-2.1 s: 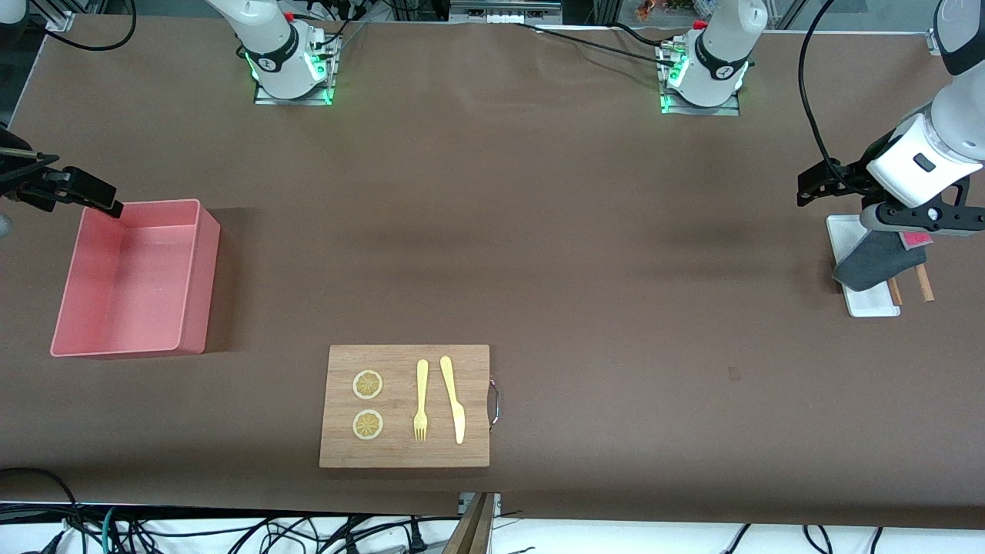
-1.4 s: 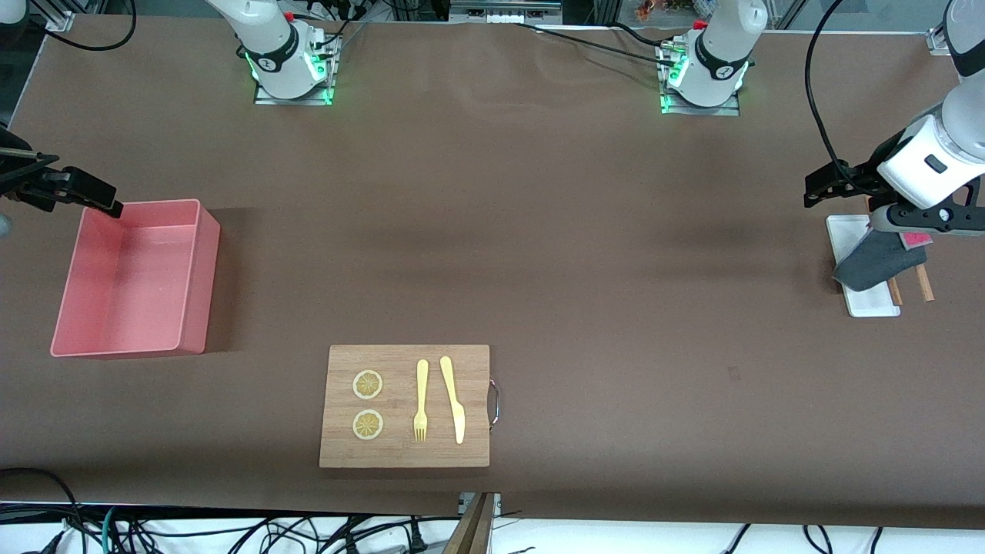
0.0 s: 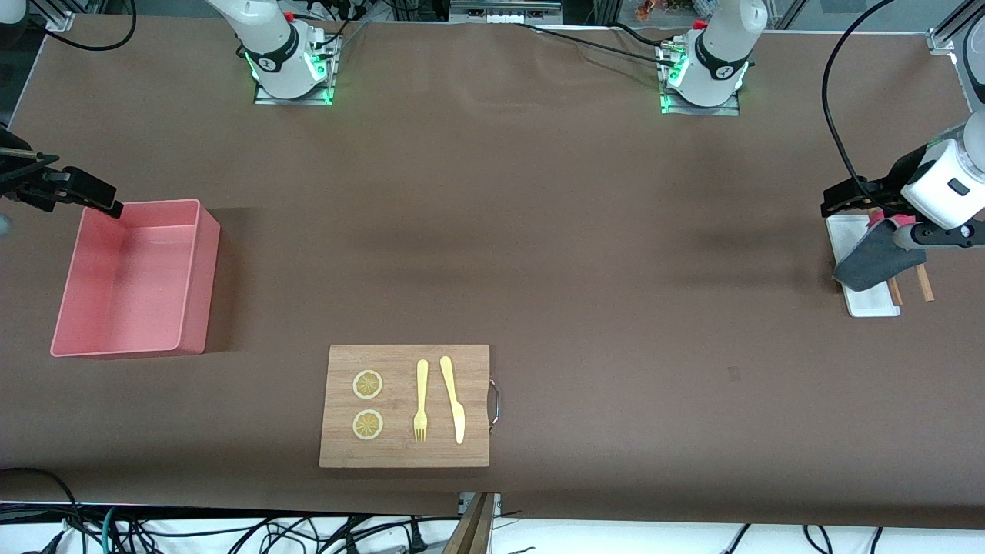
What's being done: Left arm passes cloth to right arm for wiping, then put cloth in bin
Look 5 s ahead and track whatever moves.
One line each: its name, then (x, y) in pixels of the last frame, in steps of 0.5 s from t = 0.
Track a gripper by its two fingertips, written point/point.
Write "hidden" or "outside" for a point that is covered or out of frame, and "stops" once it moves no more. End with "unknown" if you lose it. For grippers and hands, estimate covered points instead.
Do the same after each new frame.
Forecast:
grey and pink cloth: (882, 251) (882, 251) (882, 251) (882, 251) (882, 251) (882, 251) (882, 251) (885, 254) (859, 259) (760, 257) (637, 233)
robot's left gripper: (824, 211)/(881, 211) (832, 219)/(889, 220) (877, 258)/(930, 265) (910, 248)/(959, 255) (905, 248)/(942, 254) (911, 249)/(926, 252) (916, 249)/(923, 251) (918, 254)/(919, 254) (909, 257)/(909, 257) (791, 250)/(791, 250) (656, 225)/(656, 225)
robot's right gripper: (55, 206)/(117, 212) (55, 206)/(117, 212) (56, 207)/(118, 212) (68, 211)/(128, 216) (119, 232)/(175, 234) (126, 233)/(181, 235) (181, 231)/(229, 241) (251, 237)/(297, 255) (266, 240)/(309, 261) (265, 240)/(309, 262) (301, 238)/(337, 268)

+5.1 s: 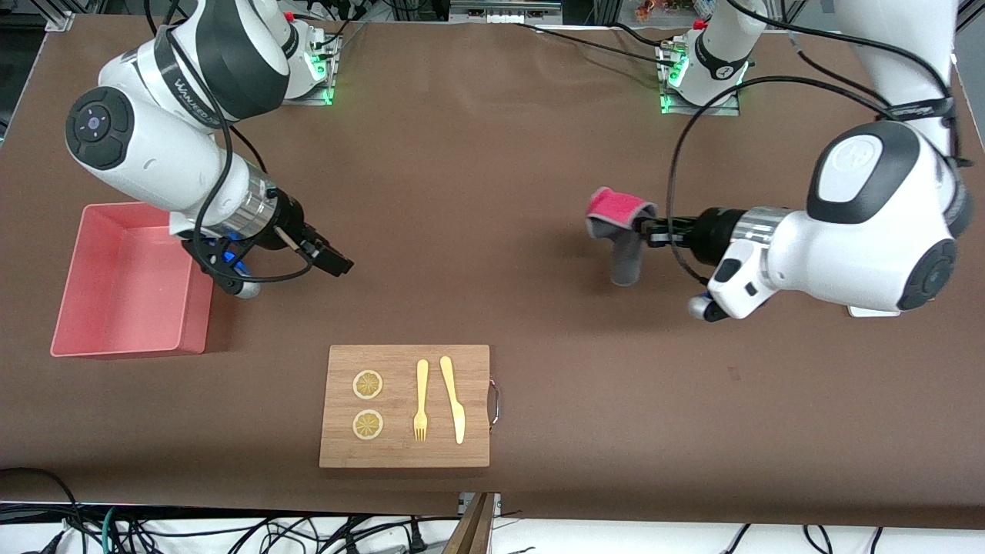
grey and pink cloth: (619, 229) (511, 223) (456, 216) (429, 211) (432, 215) (433, 217) (432, 218) (422, 215) (414, 213) (432, 233) (448, 248)
robot's left gripper: (637, 222)/(638, 222) (527, 210)/(528, 210) (451, 197)/(451, 197) (425, 197)/(425, 197) (428, 200)/(428, 200) (428, 202)/(429, 200) (450, 242)/(469, 216) (519, 258)/(552, 219) (589, 273)/(626, 241) (683, 235)/(730, 218) (776, 194)/(835, 190)
robot's right gripper: (311, 236)/(346, 267) (340, 226)/(366, 266) (385, 220)/(404, 264) (405, 212)/(424, 256) (422, 222)/(431, 243) (426, 232)/(427, 234) (425, 233)/(425, 235) (410, 221)/(411, 222) (403, 227)/(404, 228) (418, 245)/(419, 246) (439, 257)/(440, 258)

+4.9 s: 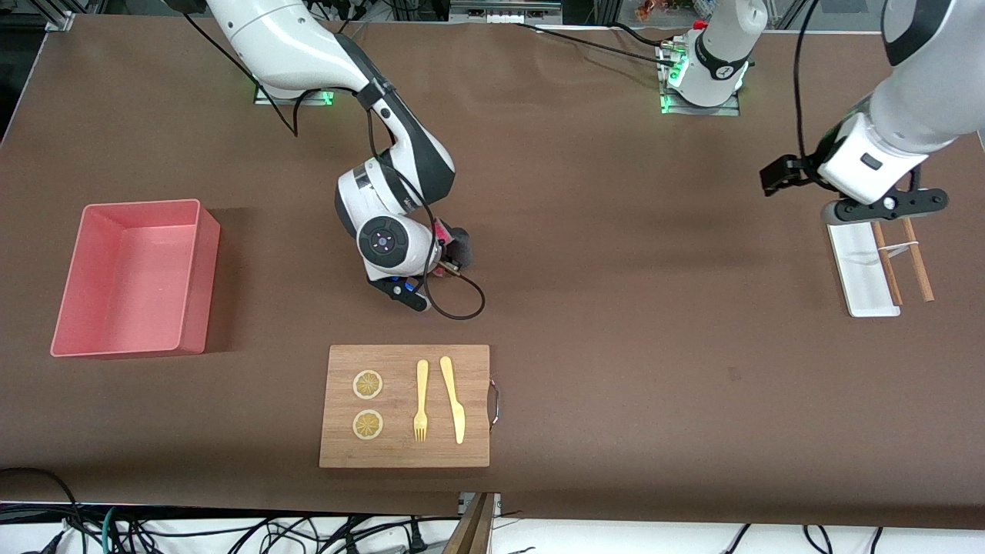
grey and pink cloth: (451, 246) (432, 261) (404, 270) (370, 274) (344, 277) (411, 274) (443, 270) (456, 267) (369, 282) (292, 269) (204, 236)
robot's left gripper: (766, 190)/(824, 183) (807, 217)/(868, 217) (811, 220)/(873, 218) (813, 224)/(874, 219) (819, 225)/(880, 220) (820, 229)/(881, 223) (817, 230)/(878, 225) (806, 234)/(867, 230) (813, 234)/(875, 230) stops
robot's right gripper: (437, 256)/(438, 257) (429, 270)/(430, 270) (378, 290)/(379, 290) (309, 288)/(310, 288) (328, 283)/(329, 284) (404, 287)/(405, 287) (462, 276)/(463, 277) (450, 280)/(451, 280) (347, 288)/(348, 288) (296, 278)/(297, 278) (175, 240)/(177, 240)

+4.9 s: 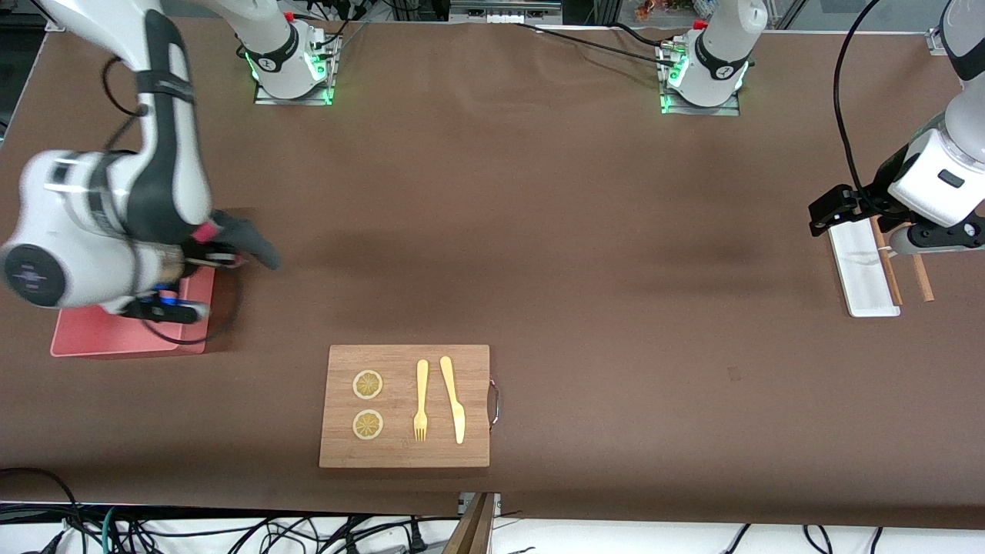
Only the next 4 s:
grey and pink cloth: (231, 240) (137, 226) (129, 246) (143, 261) (155, 269) stops
robot's right gripper: (217, 246)/(219, 246) (118, 231)/(120, 231) (104, 255)/(106, 254) (112, 267)/(122, 265) (99, 282)/(141, 276) (80, 285)/(131, 280) (60, 258)/(116, 247) (75, 206)/(136, 205) (35, 177)/(106, 178)

